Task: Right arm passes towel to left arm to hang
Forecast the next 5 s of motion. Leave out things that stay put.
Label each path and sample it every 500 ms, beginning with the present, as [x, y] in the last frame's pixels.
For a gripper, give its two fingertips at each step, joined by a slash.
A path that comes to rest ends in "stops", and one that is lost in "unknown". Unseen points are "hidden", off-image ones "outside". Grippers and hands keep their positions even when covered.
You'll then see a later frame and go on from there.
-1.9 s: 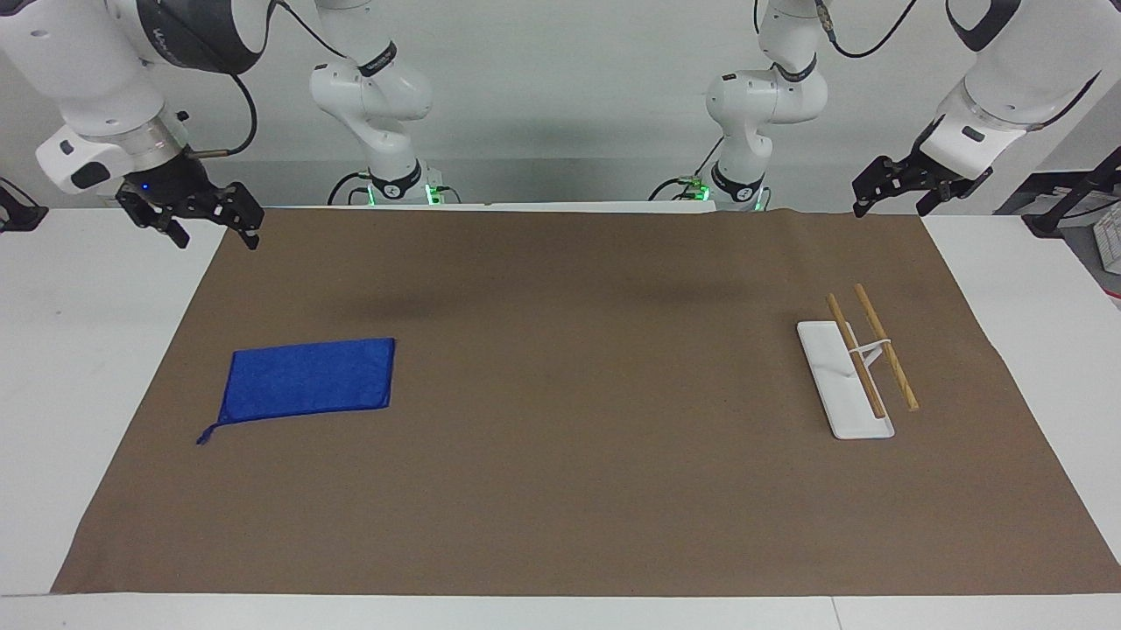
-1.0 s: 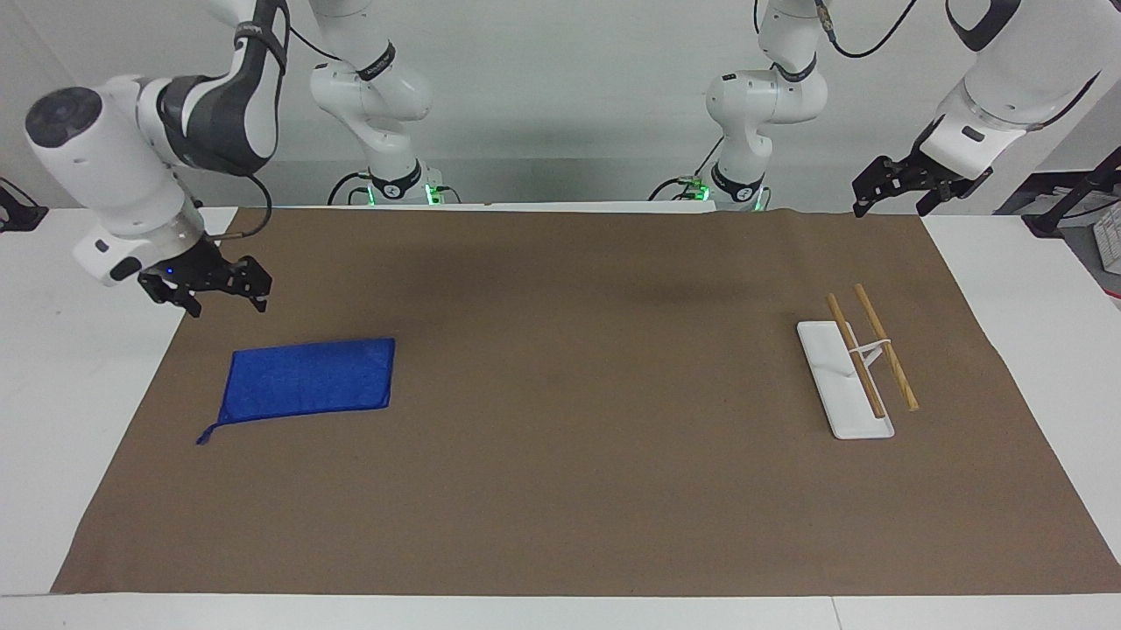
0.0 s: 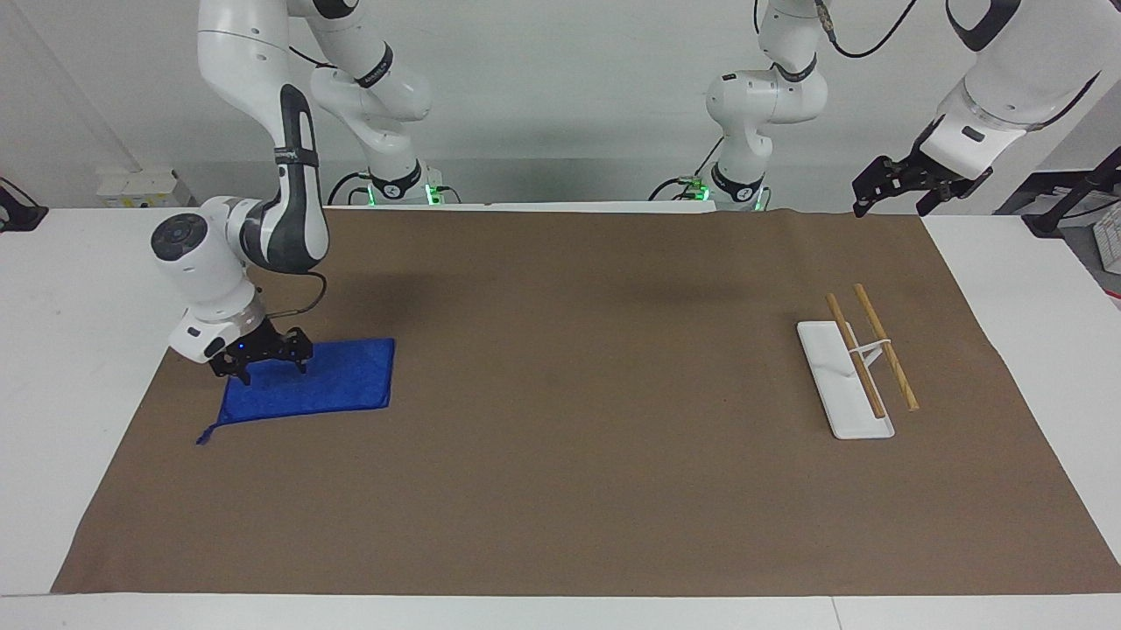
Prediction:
blue towel: [308, 380] [308, 380] [307, 380] [329, 375] [389, 341] [559, 304] [671, 298] [690, 284] [695, 279] [697, 278] [692, 296]
robot's left gripper: [861, 212]/[919, 210] [861, 212]/[919, 210] [861, 212]/[919, 210] [861, 212]/[919, 210] [862, 215]/[920, 211] [826, 268]/[842, 237] [775, 289]/[756, 249] [761, 299]/[732, 261] [743, 302]/[717, 264] [728, 293]/[724, 287] [728, 292]/[727, 291]
robot's right gripper: [251, 381]/[303, 370] [261, 386]/[309, 376] [272, 386]/[299, 380] [293, 378]/[295, 378] [388, 323]/[390, 324] [562, 287]/[563, 288] [656, 283]/[656, 284] [677, 271]/[677, 273] stops

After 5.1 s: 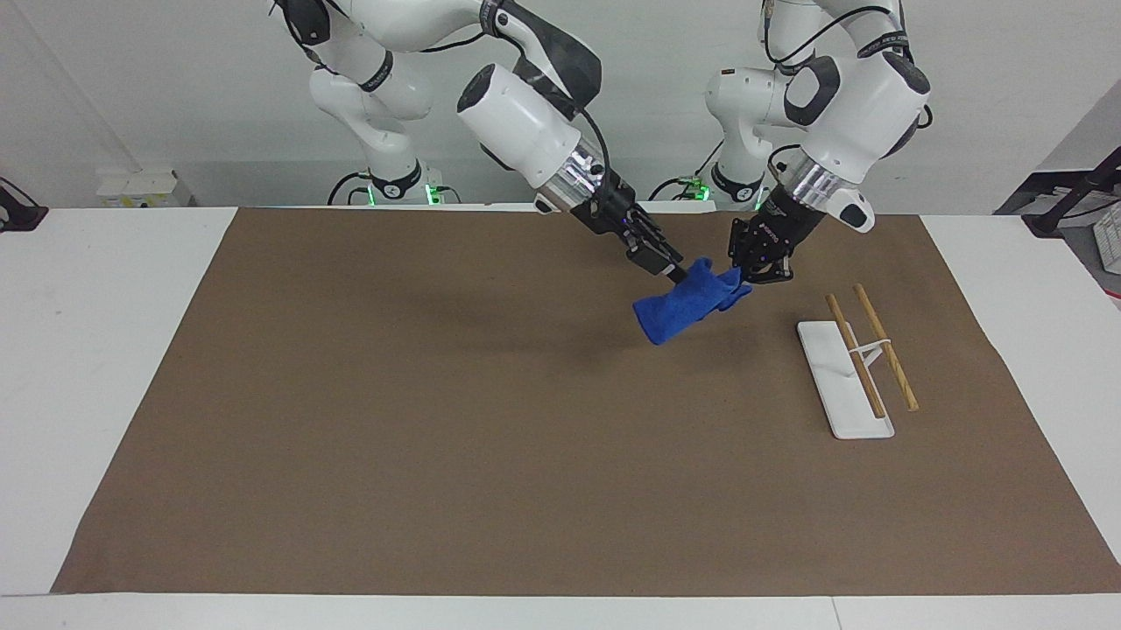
blue towel: [690, 301] [703, 319] [773, 328] [811, 333] [857, 343] [871, 353] [882, 353] [888, 348] stops
robot's left gripper: [728, 292]/[728, 291] [740, 297]/[740, 297] [789, 309]/[789, 308] [844, 316]/[844, 315] [891, 323]/[890, 322] [924, 335]/[924, 334] [936, 333]/[936, 332] [947, 326]/[947, 326] [959, 323]/[959, 323] [983, 331]/[983, 330] [956, 332]/[956, 332]
robot's right gripper: [679, 264]/[684, 278] [634, 279]/[663, 290] [462, 324]/[511, 320] [300, 309]/[355, 311] [225, 268]/[287, 272] [242, 273]/[304, 278] stops

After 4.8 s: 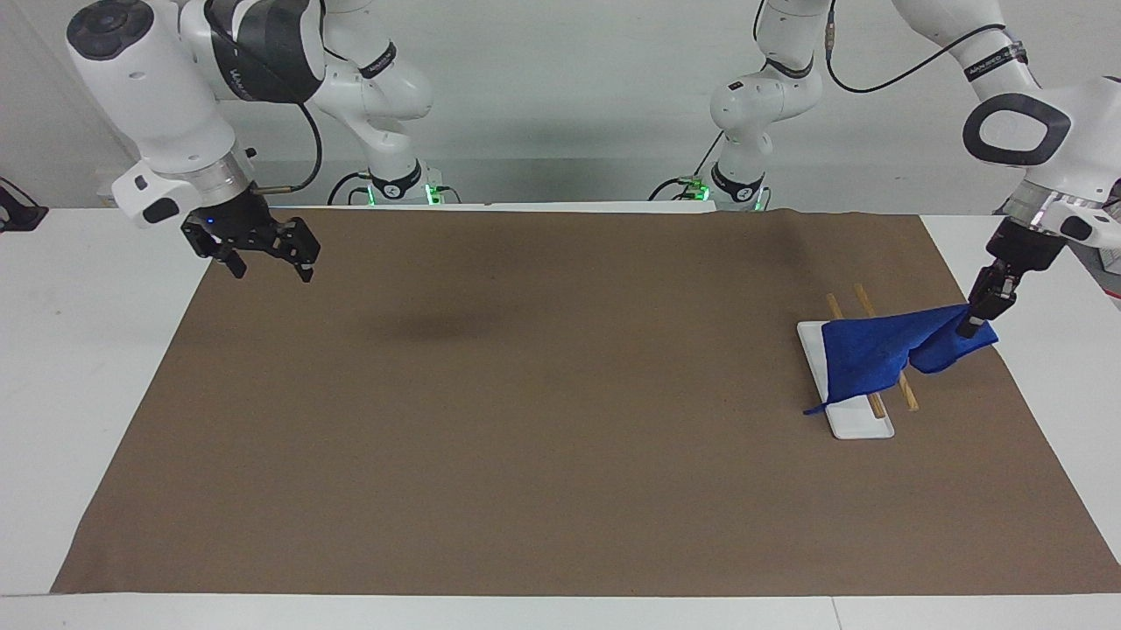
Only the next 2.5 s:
blue towel: [895, 348] [884, 348] [860, 358] stops
robot's left gripper: [966, 334]/[966, 333] [950, 325]/[951, 324] [956, 326]/[960, 317] [960, 294]/[980, 273] [880, 241]/[930, 225] [846, 235]/[901, 226]

